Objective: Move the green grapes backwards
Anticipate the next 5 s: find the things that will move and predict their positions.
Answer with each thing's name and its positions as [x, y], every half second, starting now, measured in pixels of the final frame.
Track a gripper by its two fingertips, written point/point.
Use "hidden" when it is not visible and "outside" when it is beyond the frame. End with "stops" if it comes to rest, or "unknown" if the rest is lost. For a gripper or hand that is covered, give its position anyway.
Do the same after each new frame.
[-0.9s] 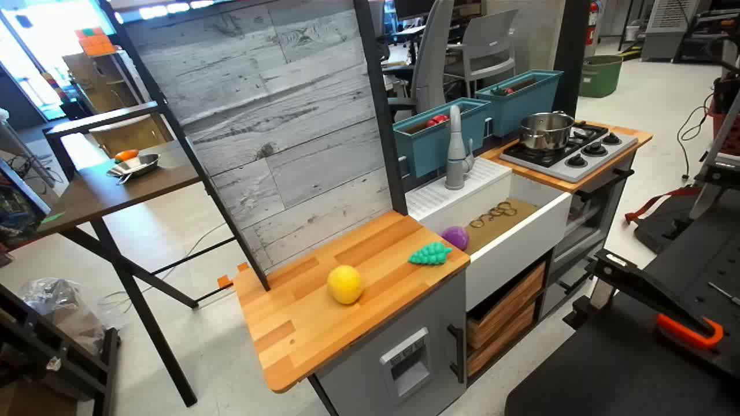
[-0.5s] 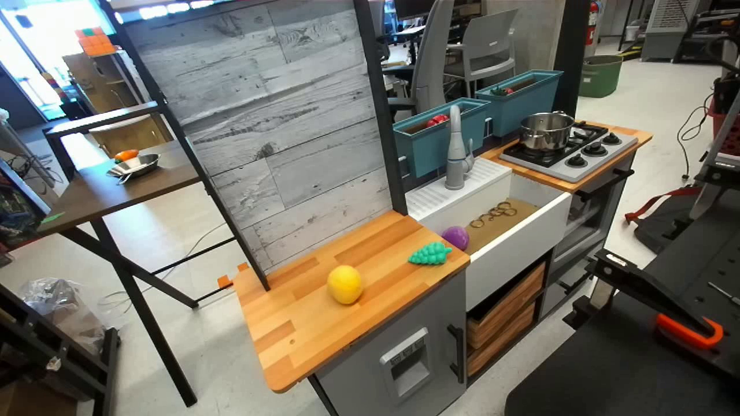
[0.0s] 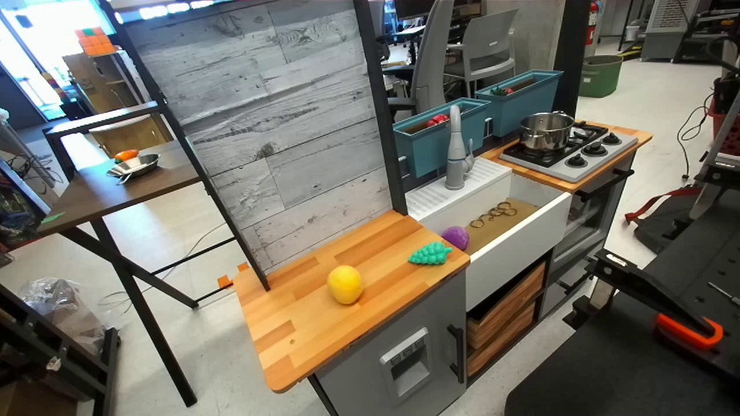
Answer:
green toy grapes: [430, 254] [430, 254] [430, 254] [430, 254] [430, 254] [430, 254] [430, 254] [430, 254] [427, 256] [411, 240] [394, 230]
gripper: outside [726, 45]/[660, 67] [546, 128]/[481, 147] [479, 180]/[428, 199] [456, 212]/[410, 229] [448, 231]/[408, 253] [439, 230]/[409, 260] [440, 242]/[417, 275] [432, 254]/[421, 273] [421, 239]/[411, 256] [397, 219]/[384, 234]

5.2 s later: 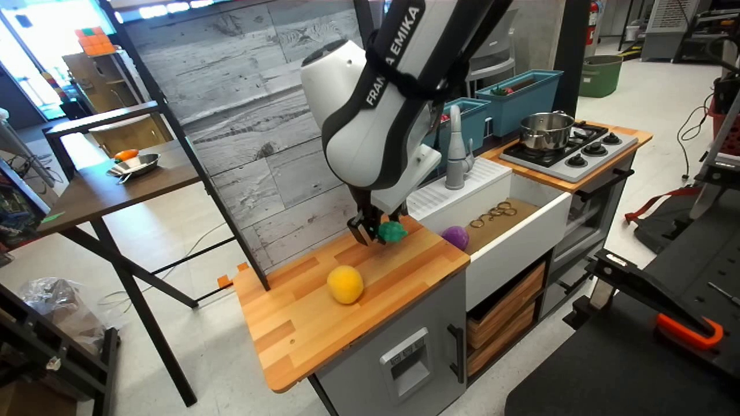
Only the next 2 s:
gripper: [396, 228]/[383, 243] [396, 237]/[384, 252] [397, 230]/[376, 255] [390, 207]/[363, 234] [398, 179]/[356, 203]

